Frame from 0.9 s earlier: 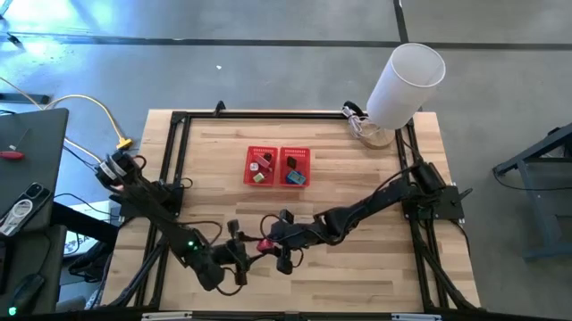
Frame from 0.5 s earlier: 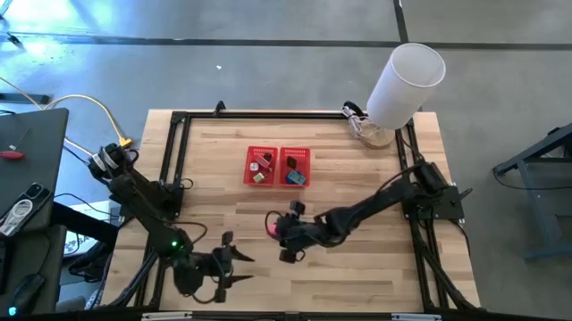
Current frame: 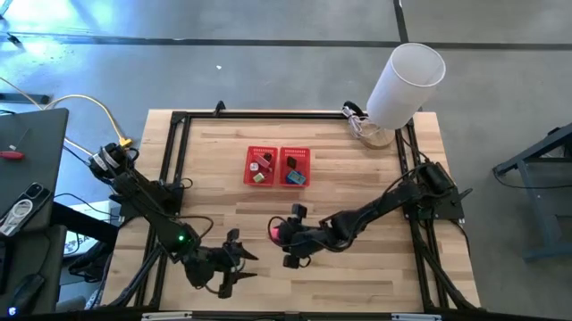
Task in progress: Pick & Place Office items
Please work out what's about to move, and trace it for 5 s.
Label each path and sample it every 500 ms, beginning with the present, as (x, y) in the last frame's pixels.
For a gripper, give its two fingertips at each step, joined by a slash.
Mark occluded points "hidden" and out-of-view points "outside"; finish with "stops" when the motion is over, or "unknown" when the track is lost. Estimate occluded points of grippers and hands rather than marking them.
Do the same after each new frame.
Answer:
small pink office item: (276, 234) (278, 242) (278, 245) (278, 245) (278, 244) (278, 243) (277, 243) (275, 237) (271, 210) (266, 179) (262, 169)
robot's left gripper: (258, 261)/(257, 275) (264, 246)/(263, 271) (271, 232)/(273, 255) (276, 231)/(277, 254) (278, 232)/(279, 255) (279, 236)/(280, 251) (279, 240)/(279, 250) (278, 241)/(278, 250) (277, 213)/(279, 221) (263, 181)/(267, 188) (254, 171)/(258, 177)
robot's right gripper: (273, 239)/(275, 230) (275, 246)/(276, 237) (276, 251)/(277, 241) (276, 250)/(276, 240) (275, 249)/(276, 240) (275, 248)/(276, 239) (275, 252)/(276, 238) (285, 245)/(287, 230) (295, 246)/(297, 231) (297, 240)/(300, 226) (296, 234)/(299, 220)

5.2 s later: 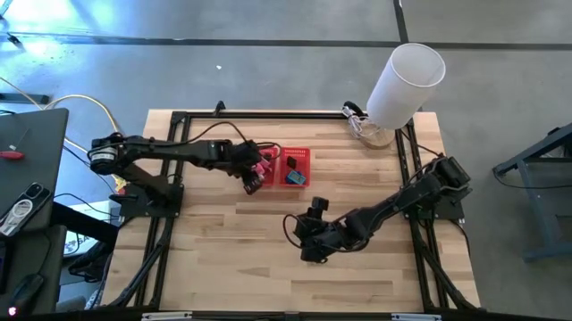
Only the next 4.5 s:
robot's left gripper: (254, 170)/(257, 177) (253, 171)/(256, 179) (255, 169)/(259, 178) (256, 166)/(260, 175) (242, 175)/(244, 181) (231, 175)/(231, 175) (226, 182)/(226, 182) (223, 190)/(223, 190) (224, 199)/(224, 199) (225, 198)/(225, 198)
robot's right gripper: (294, 230)/(298, 216) (293, 222)/(297, 209) (293, 224)/(296, 210) (292, 228)/(295, 214) (307, 216)/(307, 214) (329, 214)/(329, 214) (345, 207)/(345, 207) (353, 203)/(353, 203) stops

